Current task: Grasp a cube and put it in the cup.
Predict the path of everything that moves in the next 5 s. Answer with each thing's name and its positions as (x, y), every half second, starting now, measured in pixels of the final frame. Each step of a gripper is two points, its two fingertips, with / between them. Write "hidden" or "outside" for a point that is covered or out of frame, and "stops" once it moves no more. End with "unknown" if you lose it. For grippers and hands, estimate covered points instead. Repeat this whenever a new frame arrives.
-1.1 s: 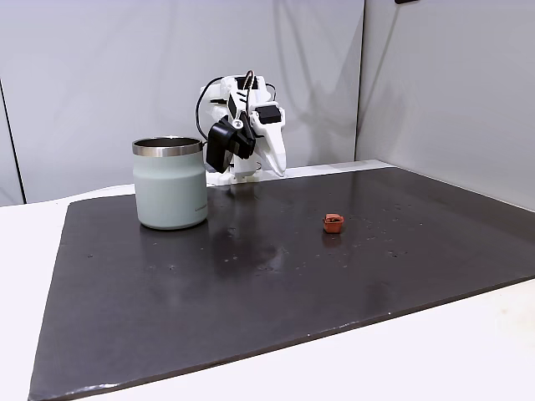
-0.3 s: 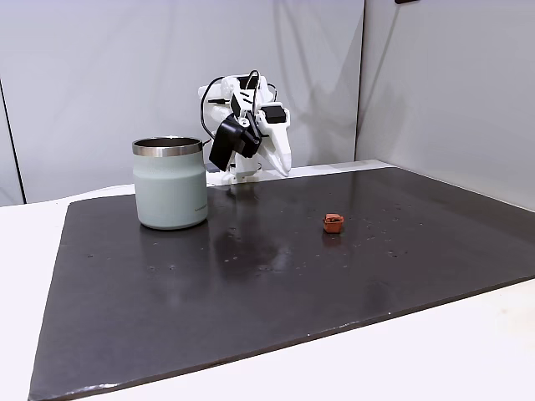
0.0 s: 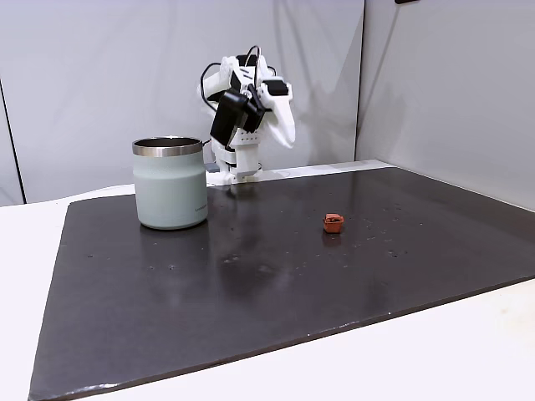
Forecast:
small red-orange cube: (333, 223) (333, 223) (333, 223) (333, 223) (333, 223) (333, 223) (333, 223) (333, 223) (332, 223) (333, 215) (341, 181)
gripper: (291, 148)/(291, 148) (308, 120)/(308, 120) (337, 139)/(337, 139) (341, 169)/(341, 169) (332, 180)/(337, 181) (330, 191)/(341, 198) (326, 209)/(338, 225) (326, 223)/(337, 242) (327, 226)/(335, 240) (327, 225)/(330, 231) (333, 197)/(337, 200)

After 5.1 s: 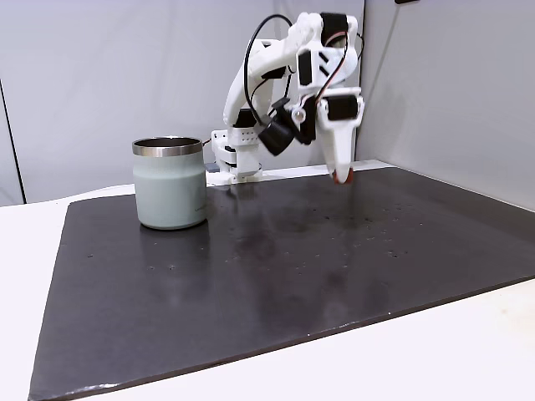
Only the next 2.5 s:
small red-orange cube: (343, 175) (352, 98) (314, 70) (227, 70) (187, 86) (173, 110)
gripper: (338, 181)/(342, 182) (348, 103)/(352, 97) (322, 80)/(324, 72) (218, 83)/(213, 76) (182, 89)/(177, 84) (169, 119)/(163, 118)

